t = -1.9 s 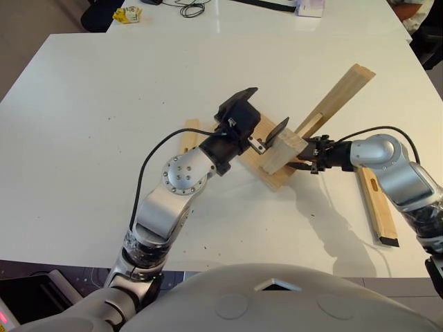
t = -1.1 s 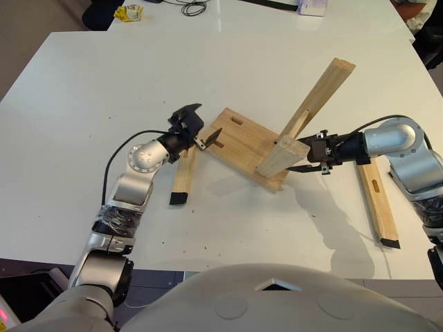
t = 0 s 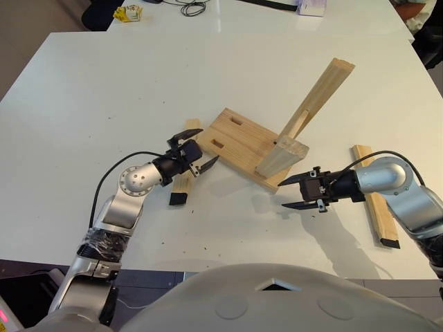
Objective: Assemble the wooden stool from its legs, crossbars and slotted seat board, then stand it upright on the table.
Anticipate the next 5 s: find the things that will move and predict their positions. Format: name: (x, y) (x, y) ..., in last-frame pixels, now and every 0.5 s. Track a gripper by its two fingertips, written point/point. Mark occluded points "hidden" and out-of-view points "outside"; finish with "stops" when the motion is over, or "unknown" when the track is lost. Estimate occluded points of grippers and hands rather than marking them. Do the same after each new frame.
wooden seat board with two legs and crossbar attached: (277, 129) (277, 129) (275, 134) (278, 135) (270, 124) (267, 124) (270, 124) (273, 124) (261, 115) (260, 114) (264, 118)
left gripper: (203, 129)/(219, 156) (221, 127)/(230, 156) (222, 158)/(226, 185) (236, 167)/(245, 191) (266, 137)/(282, 148) (183, 104)/(204, 122) (208, 129)/(222, 149) (235, 141)/(248, 165) (244, 154)/(260, 174) (223, 128)/(239, 149) (204, 131)/(217, 155)
right gripper: (278, 185)/(281, 205) (273, 185)/(276, 205) (277, 180)/(280, 199) (290, 170)/(292, 188) (296, 134)/(296, 153) (302, 168)/(303, 190) (297, 175)/(298, 193) (291, 148)/(289, 167) (289, 127)/(283, 142) (292, 137)/(288, 154) (290, 148)/(287, 165)

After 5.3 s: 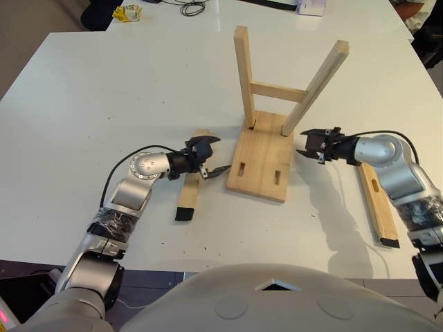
wooden seat board with two legs and crossbar attached: (271, 122) (263, 124) (254, 127) (253, 124) stops
slotted wooden leg with black tip: (192, 175) (187, 173) (182, 172) stops
left gripper: (221, 139)/(231, 166) (215, 141)/(226, 168) (210, 143)/(221, 170) (204, 136)/(218, 162) (208, 128)/(224, 153) (159, 106)/(188, 127) (139, 126)/(174, 136) (130, 140)/(167, 143) (136, 141)/(173, 145) (139, 139)/(176, 145) (142, 138)/(178, 144)
right gripper: (300, 133)/(296, 149) (289, 137)/(287, 153) (279, 140)/(278, 157) (274, 141)/(274, 158) (284, 135)/(282, 153) (348, 115)/(343, 135) outside outside outside (419, 197)/(415, 209) (412, 189)/(407, 204)

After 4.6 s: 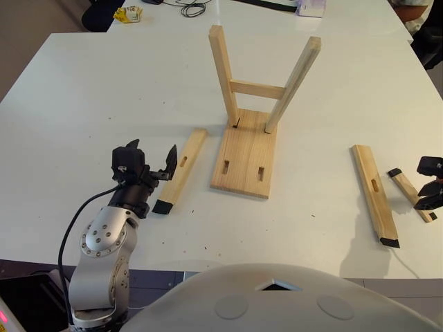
slotted wooden leg with black tip: (376, 195) (376, 195) (376, 195) (376, 195) (376, 195) (376, 195) (372, 194) (367, 195) stops
short wooden crossbar with black ends: (412, 194) (412, 194) (412, 194) (412, 194) (412, 194) (413, 193) (398, 186) (361, 172) (345, 147) (297, 125) (264, 116)
left gripper: (139, 139)/(176, 145) (142, 138)/(179, 144) (145, 137)/(181, 144) (147, 136)/(183, 144) (147, 136)/(183, 143) (146, 134)/(182, 142) (146, 129)/(182, 139) (146, 121)/(183, 132) (143, 105)/(179, 116) (194, 68)/(219, 83) (235, 68)/(253, 87)
right gripper: (417, 195)/(413, 207) (411, 189)/(406, 203) (404, 182)/(399, 199) (420, 184)/(414, 202) (426, 192)/(419, 209) (423, 194)/(416, 208) (407, 185)/(401, 197) (371, 171)/(367, 182) (356, 149)/(350, 160) (308, 130)/(303, 144) (274, 123)/(271, 139)

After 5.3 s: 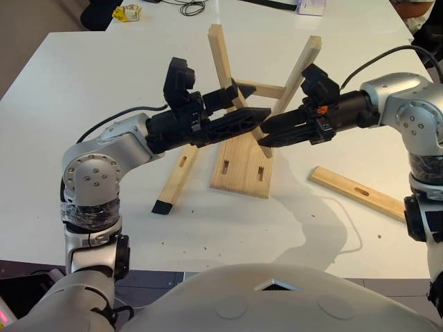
short wooden crossbar with black ends: (251, 118) (245, 120) (241, 124) (239, 130) (212, 125) (183, 129) (174, 152) (167, 159) (160, 162) (166, 178) (167, 186)
left gripper: (256, 89)/(271, 111) (262, 96)/(270, 112) (259, 102)/(264, 112) (256, 109)/(261, 120) (229, 107)/(235, 118) (199, 114)/(204, 127) (190, 141)/(193, 155) (184, 152)/(185, 166) (177, 154)/(177, 168) (183, 169)/(183, 184) (184, 176)/(186, 191)
right gripper: (260, 125)/(258, 142) (256, 129)/(253, 145) (253, 132)/(252, 148) (251, 127)/(253, 148) (269, 132)/(270, 157) (292, 145)/(290, 167) (299, 147)/(295, 168) (295, 154)/(290, 174) (293, 158)/(288, 179) (292, 157)/(287, 177) (292, 155)/(286, 174)

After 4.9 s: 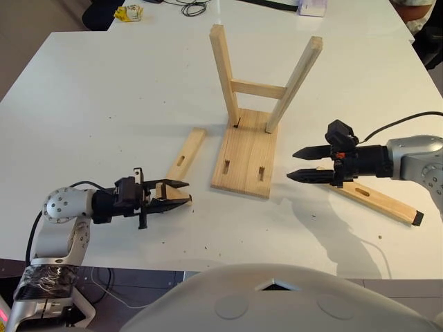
slotted wooden leg with black tip: (176, 170) (176, 170) (181, 172) (194, 174) (194, 173) stops
short wooden crossbar with black ends: (172, 194) (145, 154) (147, 180) (166, 173) (172, 154) (180, 152) (182, 155) (181, 154) stops
left gripper: (190, 184)/(191, 199) (162, 143)/(165, 158) (163, 170)/(164, 185) (183, 163)/(185, 178) (188, 145)/(189, 160) (195, 144)/(196, 159) (198, 147)/(198, 162) (197, 146)/(197, 161) (194, 147)/(195, 161) stops
right gripper: (292, 155)/(287, 175) (293, 153)/(285, 172) (293, 149)/(286, 169) (292, 147)/(284, 166) (288, 145)/(281, 164) (286, 146)/(279, 165) (286, 147)/(278, 167) stops

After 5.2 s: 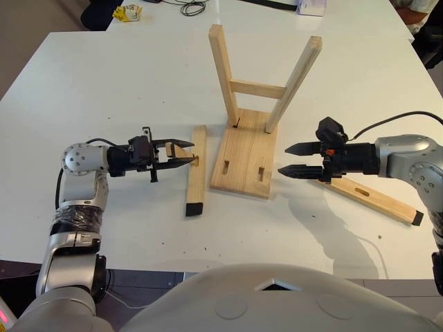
slotted wooden leg with black tip: (197, 170) (199, 170) (201, 171) (202, 173) (203, 175) (203, 176) (204, 169) stops
short wooden crossbar with black ends: (180, 153) (183, 153) (186, 153) (188, 154) (189, 155) (191, 156) (192, 150) (194, 150) stops
left gripper: (195, 145)/(196, 158) (197, 144)/(198, 158) (200, 145)/(202, 159) (202, 146)/(204, 160) (204, 147)/(206, 160) (205, 148)/(208, 160) (206, 141)/(210, 152) (204, 146)/(212, 162) (207, 139)/(218, 160) (215, 118)/(228, 141) (222, 96)/(238, 121)
right gripper: (284, 151)/(278, 170) (284, 151)/(277, 170) (283, 151)/(276, 170) (283, 151)/(276, 169) (282, 151)/(275, 169) (281, 151)/(274, 169) (281, 150)/(275, 169) (281, 150)/(274, 168) (281, 148)/(274, 167) (281, 146)/(273, 164) (281, 143)/(272, 162)

